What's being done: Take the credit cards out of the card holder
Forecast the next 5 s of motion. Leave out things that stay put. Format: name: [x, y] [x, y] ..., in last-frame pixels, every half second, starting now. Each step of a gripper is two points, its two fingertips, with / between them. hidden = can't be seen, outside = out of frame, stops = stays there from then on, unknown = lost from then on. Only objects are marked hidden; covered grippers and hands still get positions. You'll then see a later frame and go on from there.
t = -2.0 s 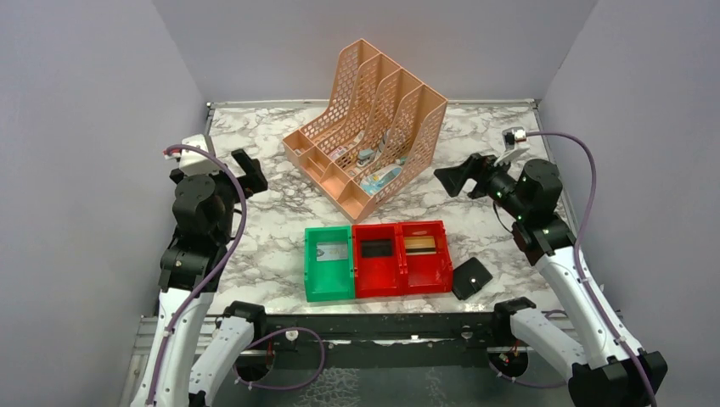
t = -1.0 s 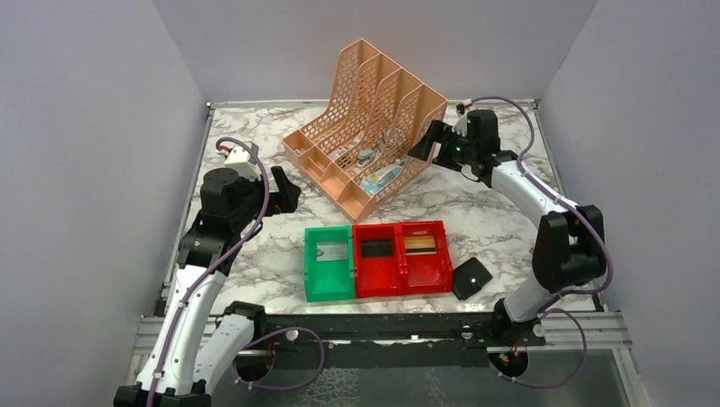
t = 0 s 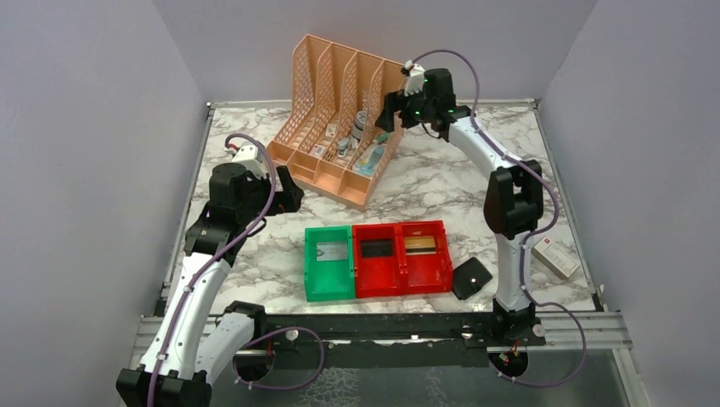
peach mesh desk organizer: [339, 121] [293, 120] [283, 120] [283, 120] [282, 115] [283, 109] stops
joined green and red bins: [378, 261] [378, 261] [378, 261] [378, 261] [378, 261] [378, 261] [378, 261] [382, 254] [394, 238] [405, 222] [412, 200]
robot's left gripper: [270, 193]/[302, 191] [304, 190]/[332, 193] [344, 170]/[369, 179] [326, 150]/[355, 157] [345, 124]/[370, 130] [340, 106]/[365, 108] [336, 105]/[360, 107] [330, 120]/[354, 122] [324, 130]/[349, 133] [316, 148]/[343, 152] [312, 177]/[338, 180]
robot's right gripper: [374, 125]/[396, 117] [333, 142]/[353, 131] [406, 145]/[437, 143] [429, 174]/[461, 176] [434, 202]/[465, 205] [424, 212]/[454, 212] [400, 238]/[415, 233] [392, 237]/[404, 233] [402, 217]/[411, 215] [421, 187]/[430, 187] [422, 162]/[431, 162]

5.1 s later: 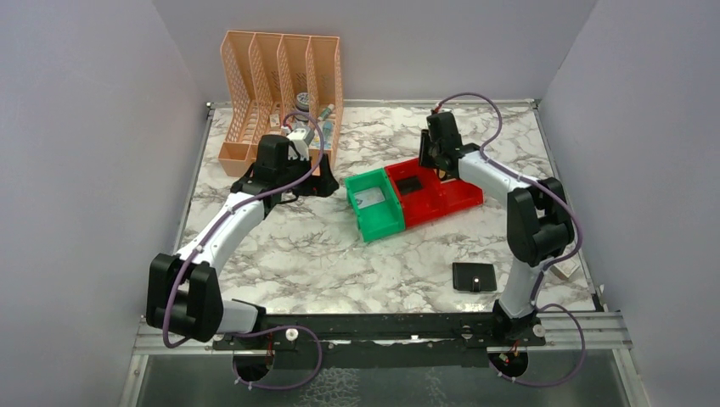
joined green and red bins: [413, 196] [410, 185] [407, 177] stops
black card holder: [474, 277] [474, 277] [474, 277] [474, 277] [474, 277] [474, 277] [471, 276] [461, 274] [396, 247] [393, 248] [384, 251]
robot's left gripper: [312, 182]/[338, 184] [321, 196]/[347, 199] [323, 196]/[349, 199] [322, 198]/[348, 201] [304, 193]/[334, 196] [292, 194]/[323, 200] [291, 201]/[322, 208] [289, 201]/[321, 207] [290, 201]/[322, 208] [286, 202]/[318, 206] [284, 202]/[317, 205]
robot's right gripper: [422, 159]/[431, 160] [425, 156]/[433, 158] [430, 155]/[438, 157] [419, 151]/[432, 152] [442, 153]/[474, 161] [469, 230]/[495, 250] [469, 261]/[489, 279] [444, 259]/[465, 265] [421, 237]/[445, 241] [397, 240]/[416, 243] [383, 247]/[400, 244]

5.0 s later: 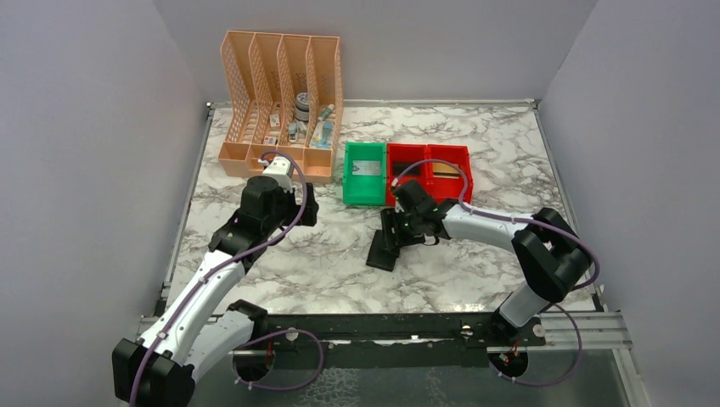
robot's left gripper: [284, 202]/[317, 205] [288, 206]/[320, 209] [288, 207]/[319, 210] [286, 206]/[318, 209] [295, 208]/[324, 211] [333, 231]/[358, 235] [359, 249]/[376, 253] [364, 247]/[375, 248] [363, 246]/[376, 248] [363, 246]/[376, 248] [354, 240]/[375, 244]
robot's right gripper: [383, 247]/[400, 244] [383, 249]/[400, 239] [386, 240]/[397, 235] [383, 251]/[392, 248] [389, 248]/[393, 247] [388, 248]/[391, 247] [386, 246]/[388, 246] [397, 246]/[398, 246] [409, 255]/[414, 255] [403, 255]/[408, 256] [403, 251]/[404, 252]

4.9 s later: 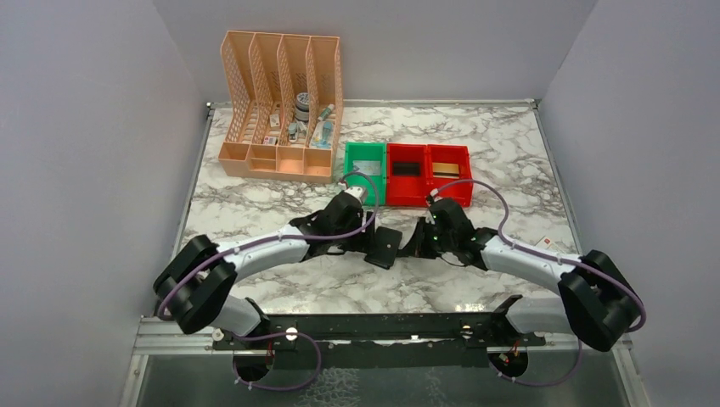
robot's left gripper: [354, 240]/[375, 243] [324, 225]/[355, 224] [323, 229]/[354, 228] [358, 233]/[384, 239] [364, 246]/[385, 249] [362, 251]/[383, 252] [360, 251]/[380, 252] [361, 252]/[379, 252] [362, 251]/[380, 252] [367, 250]/[384, 251] [372, 248]/[390, 249]
robot's right gripper: [403, 251]/[404, 251] [382, 238]/[383, 238] [379, 251]/[379, 251] [419, 248]/[421, 248] [420, 250]/[422, 250] stops

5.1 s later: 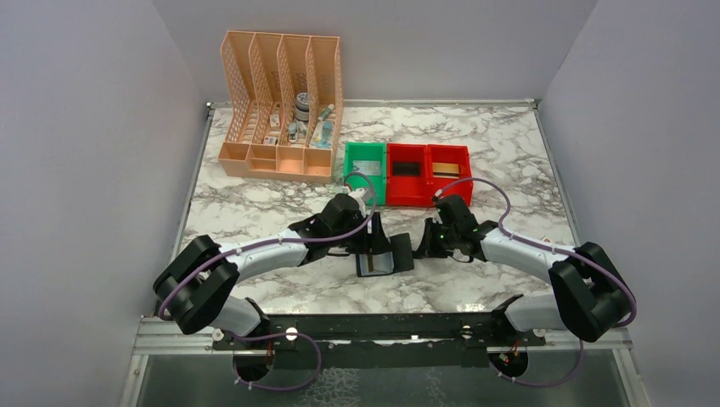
robot's left gripper: [374, 247]/[392, 248] [380, 246]/[396, 247] [366, 245]/[386, 246] [356, 238]/[377, 238] [329, 233]/[356, 228] [320, 232]/[349, 225] [336, 239]/[364, 237] [356, 244]/[380, 244] [356, 242]/[380, 242] [331, 231]/[360, 227] [308, 238]/[338, 229]
robot's right gripper: [417, 254]/[418, 254] [416, 252]/[418, 252] [412, 246]/[424, 247] [398, 240]/[412, 239] [369, 251]/[389, 246] [366, 253]/[387, 248] [377, 251]/[388, 250] [389, 245]/[403, 246] [410, 243]/[418, 242] [396, 216]/[405, 213] [367, 238]/[383, 231]

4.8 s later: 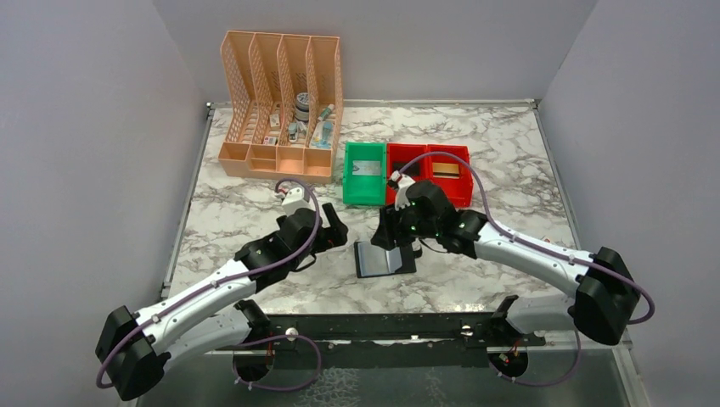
robot's left gripper: [315, 235]/[346, 227] [303, 241]/[332, 231] [304, 245]/[333, 234] [316, 243]/[344, 234] [356, 248]/[376, 246] [374, 252]/[392, 252] [383, 257]/[399, 257] [408, 257]/[420, 259] [403, 258]/[416, 261] [344, 231]/[372, 231] [308, 244]/[337, 237]
robot's right gripper: [373, 238]/[385, 233] [364, 247]/[382, 240] [363, 252]/[384, 246] [373, 248]/[384, 246] [379, 245]/[386, 246] [382, 244]/[388, 247] [386, 239]/[395, 242] [412, 213]/[432, 218] [415, 222]/[435, 228] [392, 230]/[409, 234] [360, 245]/[380, 241]

